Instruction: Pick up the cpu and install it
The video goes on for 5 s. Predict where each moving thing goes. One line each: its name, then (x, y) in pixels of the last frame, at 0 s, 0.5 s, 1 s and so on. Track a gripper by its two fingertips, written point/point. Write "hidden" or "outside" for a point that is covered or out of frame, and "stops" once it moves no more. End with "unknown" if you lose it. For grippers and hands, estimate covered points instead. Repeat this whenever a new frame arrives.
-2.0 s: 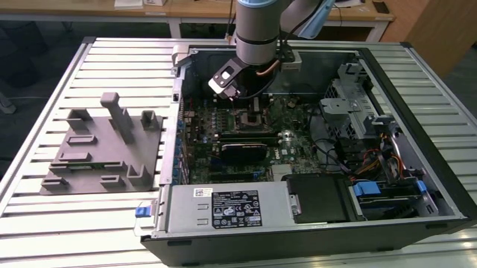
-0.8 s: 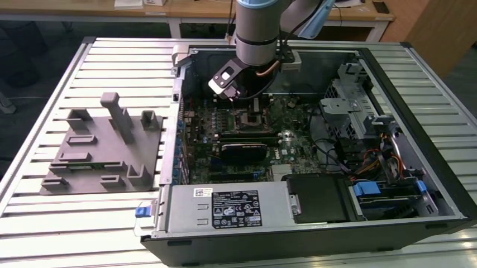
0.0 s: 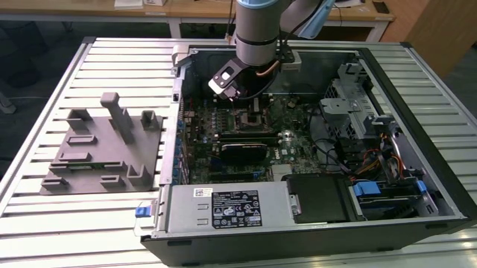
gripper: (252, 121)/(252, 120) (252, 120)/(252, 120) (252, 118)/(252, 118) (252, 115)/(252, 115) (253, 111)/(253, 111) (254, 108)/(253, 108) (254, 104)/(254, 104) stops

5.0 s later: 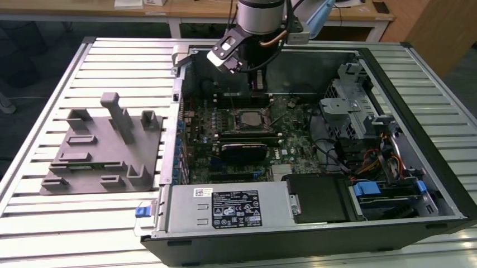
gripper: (254, 102)/(254, 102) (255, 100)/(255, 100) (255, 99)/(255, 99) (256, 99)/(256, 99) (259, 99)/(259, 99) (263, 99)/(263, 99) (266, 99)/(266, 99) (270, 99)/(270, 99) (276, 99)/(276, 99) (283, 99)/(283, 99) (290, 99)/(290, 99)

